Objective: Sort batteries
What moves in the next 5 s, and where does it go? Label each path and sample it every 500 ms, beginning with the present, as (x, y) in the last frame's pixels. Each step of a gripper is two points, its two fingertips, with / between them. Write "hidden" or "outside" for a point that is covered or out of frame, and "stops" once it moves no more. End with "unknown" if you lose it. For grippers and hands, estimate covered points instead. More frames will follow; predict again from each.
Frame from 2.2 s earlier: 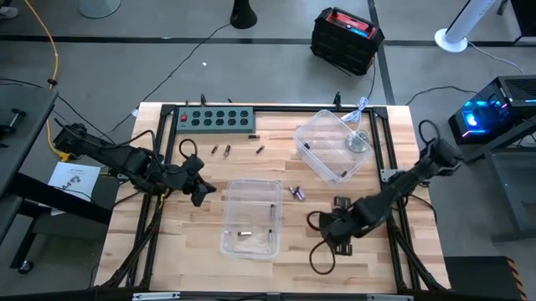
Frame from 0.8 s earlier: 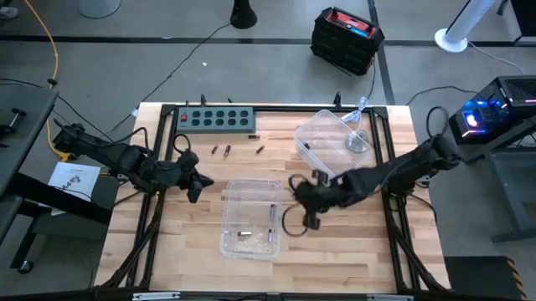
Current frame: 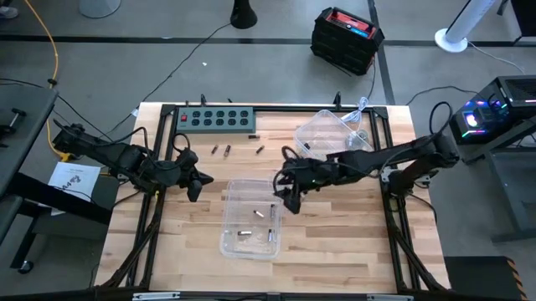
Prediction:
clear plastic box with black batteries: (332, 147) (332, 147) (325, 140) (318, 133) (312, 128) stops
robot's right gripper: (273, 195)/(276, 186) (321, 202)/(325, 196) (360, 188)/(360, 187) (333, 157)/(333, 157) (323, 187)/(323, 187) (303, 192)/(307, 190) (299, 192)/(304, 190) (306, 192)/(311, 190) (305, 189)/(308, 187) (310, 192)/(310, 192) (277, 193)/(277, 193)

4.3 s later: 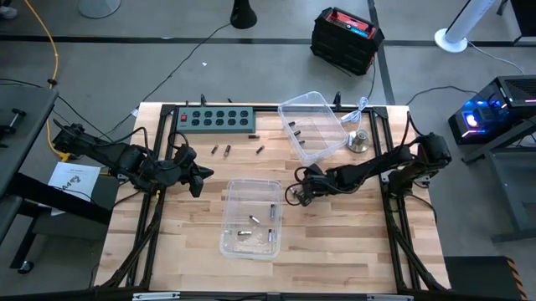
silver battery: hidden hidden hidden hidden hidden hidden hidden (282, 187) (266, 209) (260, 218) (260, 218)
robot's right gripper: (307, 188)/(307, 187) (292, 192)/(292, 191) (261, 204)/(264, 197) (301, 209)/(306, 199) (299, 196)/(305, 190) (298, 198)/(304, 192) (309, 196)/(310, 195) (280, 188)/(280, 188) (265, 200)/(267, 192) (307, 202)/(312, 194) (289, 193)/(293, 188)

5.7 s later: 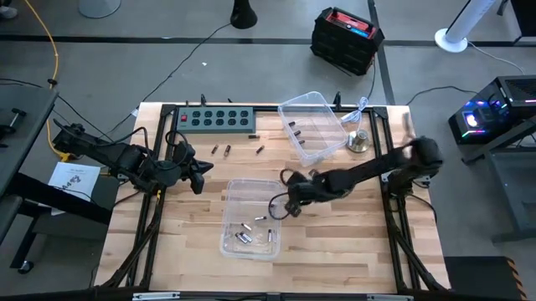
silver battery: (260, 218) (260, 218) (260, 218) (260, 218) (260, 218) (254, 221) (243, 225) stops
robot's left gripper: (213, 165)/(213, 165) (213, 165)/(213, 165) (213, 165)/(213, 165) (213, 164)/(213, 164) (213, 164)/(213, 164) (217, 162)/(217, 163) (209, 142)/(217, 147) (210, 148)/(218, 154) (217, 154)/(218, 154) (239, 127)/(239, 128) (293, 117)/(294, 118)
robot's right gripper: (291, 194)/(293, 192) (329, 183)/(335, 182) (335, 190)/(344, 191) (343, 191)/(344, 191) (296, 186)/(296, 186) (265, 205)/(267, 200) (272, 183)/(276, 173) (273, 182)/(279, 172) (275, 187)/(280, 177) (283, 187)/(289, 177) (289, 168)/(296, 159)

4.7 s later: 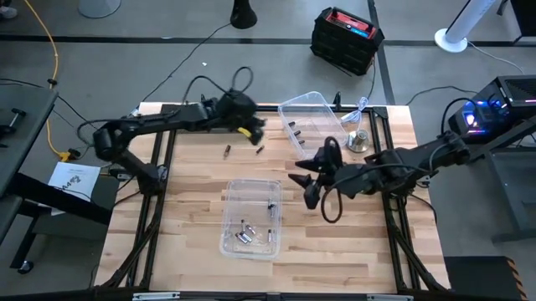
black battery: (227, 150) (227, 150) (227, 150) (227, 150) hidden (276, 126) hidden hidden hidden hidden hidden
robot's left gripper: (262, 123)/(263, 123) (299, 115)/(301, 118) (260, 124)/(266, 132) (219, 149)/(226, 154) (221, 154)/(229, 157) (250, 145)/(251, 145) (288, 120)/(288, 121) (283, 118)/(289, 126) (267, 136)/(272, 144) (259, 143)/(265, 148) (262, 154)/(263, 155)
robot's right gripper: (289, 175)/(295, 165) (288, 166)/(295, 156) (289, 165)/(296, 155) (290, 163)/(297, 153) (288, 159)/(296, 150) stops

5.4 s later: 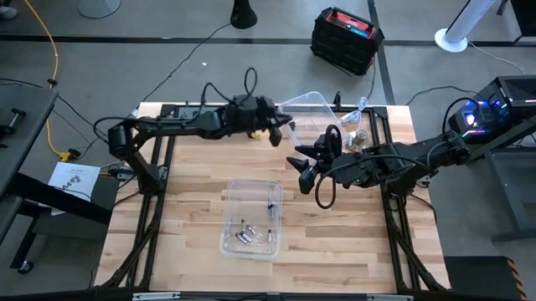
clear plastic box with silver batteries: (251, 218) (251, 218) (251, 218) (251, 218) (251, 218) (251, 218) (251, 218) (251, 218) (251, 216) (249, 201) (244, 169)
silver battery: (250, 229) (250, 229) (250, 229) (250, 229) (250, 229) (250, 229) (250, 229) (250, 229) (251, 227) (251, 212) (250, 180)
silver battery: (246, 237) (246, 237) (246, 237) (246, 237) (246, 237) (246, 237) (246, 237) (246, 237) (245, 235) (241, 221) (242, 191)
silver battery: (243, 225) (243, 225) (243, 225) (243, 225) (243, 225) (243, 225) (243, 225) (243, 225) (243, 223) (243, 209) (241, 180)
silver battery: (271, 207) (271, 207) (271, 207) (271, 207) (271, 207) (271, 207) (271, 207) (271, 207) (271, 205) (269, 192) (261, 163)
black battery: (291, 118) (299, 123) stops
black battery: hidden (254, 136) hidden hidden hidden hidden (303, 135) (312, 134) (308, 128) stops
robot's left gripper: (290, 118)/(290, 118) (296, 118)/(300, 124) (260, 121)/(264, 130) (256, 131)/(260, 138) (253, 141)/(254, 145) (277, 129)/(277, 131) (303, 116)/(306, 123) (262, 154)/(262, 160) (255, 201)/(255, 201) (255, 171)/(255, 171) (240, 132)/(240, 132)
robot's right gripper: (288, 158)/(295, 149) (288, 158)/(295, 149) (288, 158)/(296, 149) (288, 157)/(295, 148) (286, 158)/(294, 150) (286, 158)/(294, 150) (285, 156)/(293, 148) (293, 154)/(301, 145) (294, 150)/(303, 142) (293, 151)/(302, 143) (312, 143)/(323, 139)

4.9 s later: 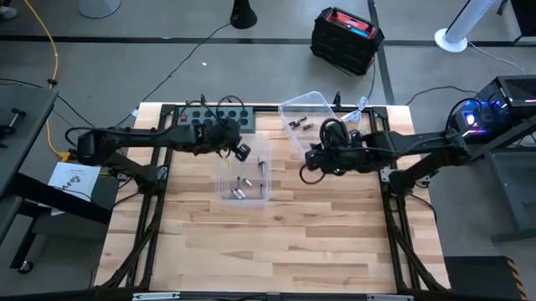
clear plastic box with black batteries: (312, 128) (312, 129) (321, 142) (322, 145) (322, 145) (322, 145) (322, 145) (322, 145) (321, 145) (315, 145) (309, 144)
silver battery: (248, 182) (256, 172) stops
silver battery: (240, 193) (249, 181) (254, 176) stops
silver battery: (239, 181) (249, 175) (259, 168) stops
black battery: (296, 125) (296, 125) (302, 138) (303, 141) (303, 140) (303, 140) (303, 140) (303, 140) (303, 140) (299, 139) (296, 138)
black battery: (301, 120) (301, 120) hidden (308, 138) (308, 138) (308, 138) (308, 138) (308, 138) (308, 138) (305, 137) (302, 137)
black battery: (307, 126) (307, 126) hidden hidden (313, 135) (313, 135) (313, 135) (313, 135) (313, 135) (310, 135) (307, 135)
robot's left gripper: (242, 138)/(242, 138) (238, 119)/(238, 119) (225, 116)/(225, 116) (218, 150)/(218, 150) (216, 163)/(216, 163) (216, 154)/(216, 154) stops
robot's right gripper: (310, 146)/(321, 141) (317, 142)/(327, 140) (314, 168)/(323, 164) (307, 145)/(314, 141) (319, 151)/(321, 149) (335, 160)/(335, 160) (321, 182)/(321, 182) (351, 187)/(351, 187) (362, 156)/(362, 156) (335, 166)/(335, 166) (332, 175)/(332, 175)

